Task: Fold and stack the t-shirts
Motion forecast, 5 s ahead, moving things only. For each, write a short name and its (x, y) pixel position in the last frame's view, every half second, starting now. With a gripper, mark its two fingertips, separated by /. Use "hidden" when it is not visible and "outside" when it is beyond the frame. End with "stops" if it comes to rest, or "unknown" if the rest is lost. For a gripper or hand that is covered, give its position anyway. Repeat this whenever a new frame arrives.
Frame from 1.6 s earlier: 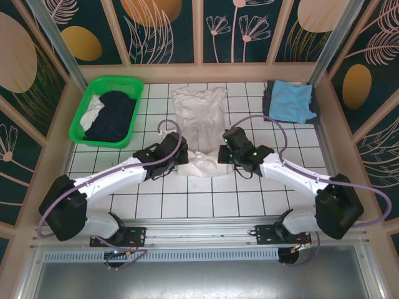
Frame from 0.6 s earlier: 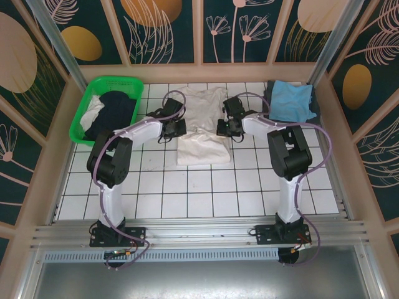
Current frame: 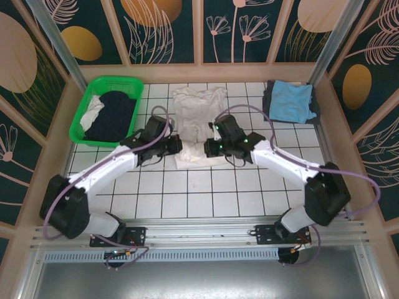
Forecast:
robot's left gripper: (179, 145)/(180, 145) (177, 174)/(178, 174) (178, 137)/(178, 137) (172, 129)/(175, 128) (169, 126)/(179, 125) (184, 127)/(194, 131) (187, 110)/(191, 112) (177, 124)/(191, 129) (179, 120)/(189, 125) (168, 102)/(183, 107) (172, 137)/(189, 136)
robot's right gripper: (207, 148)/(207, 148) (220, 171)/(220, 171) (228, 133)/(228, 133) (225, 124)/(225, 124) (223, 109)/(227, 110) (227, 130)/(231, 131) (226, 155)/(230, 155) (223, 146)/(227, 147) (221, 146)/(224, 146) (222, 150)/(225, 151) (232, 141)/(239, 143)

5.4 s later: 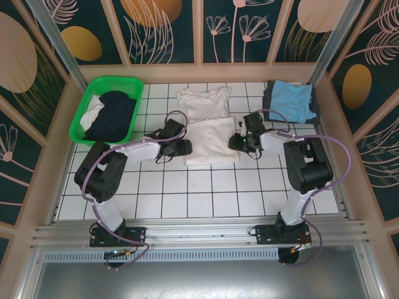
white t-shirt: (208, 126) (209, 129) (210, 131) (212, 133) (212, 135) (213, 136) (212, 138) (214, 145) (216, 149) stops
robot's left gripper: (179, 150)/(188, 149) (186, 154)/(186, 154) (186, 151)/(186, 151) (186, 156)/(190, 155) (186, 158)/(188, 158) (183, 162)/(186, 161) (182, 159)/(182, 159) (181, 164)/(181, 164) (182, 165)/(182, 165) (183, 173)/(183, 173) (180, 176)/(184, 175)
robot's right gripper: (231, 145)/(237, 147) (234, 146)/(234, 146) (235, 148)/(236, 148) (234, 158)/(234, 158) (234, 157)/(234, 157) (234, 159)/(234, 159) (233, 161)/(233, 161) (235, 171)/(235, 171) (234, 175)/(238, 177) (235, 150)/(240, 152) (230, 130)/(235, 132)

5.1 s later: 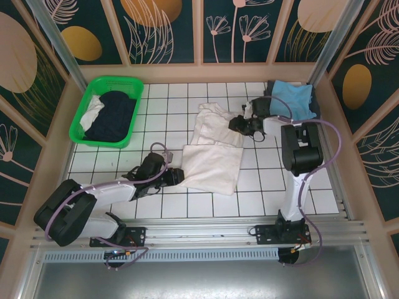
white t-shirt: (214, 151) (214, 151) (214, 151) (212, 152) (212, 152) (212, 152) (212, 152) (212, 152) (215, 135) (215, 128) (215, 125)
robot's left gripper: (178, 175)/(184, 175) (192, 122)/(206, 122) (196, 118)/(199, 118) (189, 128)/(189, 128) (176, 127)/(188, 126) (172, 169)/(186, 169) (182, 183)/(194, 183) (186, 188)/(187, 188) (199, 153)/(199, 153) (201, 114)/(201, 114) (194, 110)/(197, 109)
robot's right gripper: (229, 127)/(234, 129) (228, 125)/(234, 127) (231, 135)/(238, 138) (227, 117)/(235, 118) (223, 116)/(232, 116) (228, 172)/(241, 175) (224, 186)/(236, 188) (230, 190)/(235, 190) (237, 153)/(237, 153) (243, 116)/(243, 116) (238, 111)/(238, 111)

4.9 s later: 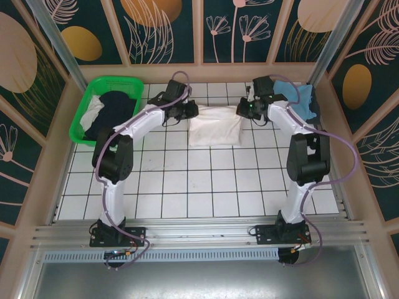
white t-shirt: (215, 126) (216, 123) (216, 123) (219, 120) (219, 127) (218, 136) (216, 145) (218, 148) (215, 149) (211, 150) (208, 150)
robot's left gripper: (195, 112)/(196, 112) (184, 104)/(194, 102) (194, 105)/(203, 104) (191, 112)/(199, 111) (196, 117)/(207, 115) (183, 115)/(194, 114) (203, 133)/(215, 133) (193, 154)/(203, 156) (192, 121)/(204, 123) (190, 163)/(199, 164) (183, 163)/(194, 164)
robot's right gripper: (239, 112)/(239, 112) (239, 99)/(245, 101) (226, 111)/(231, 112) (235, 110)/(240, 111) (232, 121)/(237, 123) (226, 146)/(232, 147) (235, 120)/(241, 122) (241, 143)/(246, 144) (238, 156)/(245, 159) (230, 148)/(238, 150) (231, 153)/(241, 156)

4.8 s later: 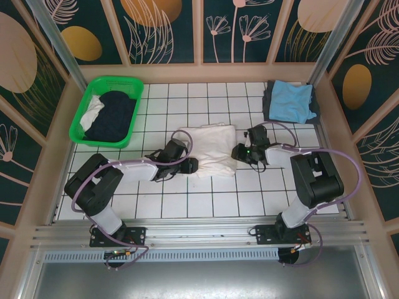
white t-shirt: (209, 150) (207, 150) (206, 149) (203, 148) (201, 147) (201, 147) (202, 143) (236, 125) (271, 100) (286, 98) (291, 100)
robot's left gripper: (185, 164)/(195, 164) (184, 160)/(193, 161) (182, 158)/(192, 159) (179, 157)/(188, 157) (177, 155)/(186, 155) (177, 155)/(186, 155) (174, 154)/(188, 155) (167, 151)/(182, 151) (166, 149)/(180, 150) (164, 150)/(179, 151) (162, 151)/(177, 152)
robot's right gripper: (234, 155)/(239, 157) (228, 146)/(241, 152) (218, 145)/(229, 150) (211, 145)/(218, 148) (218, 148)/(227, 152) (213, 151)/(220, 154) (219, 141)/(220, 141) (245, 116)/(246, 116) (273, 88)/(274, 88) (296, 93)/(297, 93) (307, 97)/(311, 97)

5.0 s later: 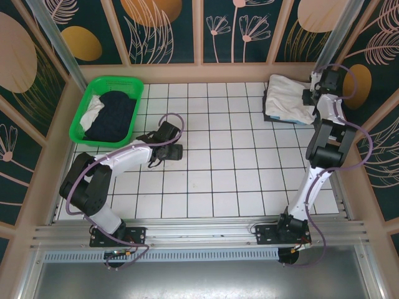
robot's left gripper: (162, 151)/(177, 152) (161, 148)/(180, 149) (162, 136)/(183, 137) (133, 129)/(157, 126) (120, 145)/(145, 143) (113, 145)/(137, 142) (118, 131)/(141, 130) (112, 137)/(135, 135) (108, 139)/(130, 136) stops
robot's right gripper: (307, 97)/(311, 97) (306, 97)/(317, 97) (295, 95)/(305, 98) (291, 102)/(307, 108) (266, 116)/(287, 119) (263, 145)/(284, 147) (271, 137)/(292, 140) stops

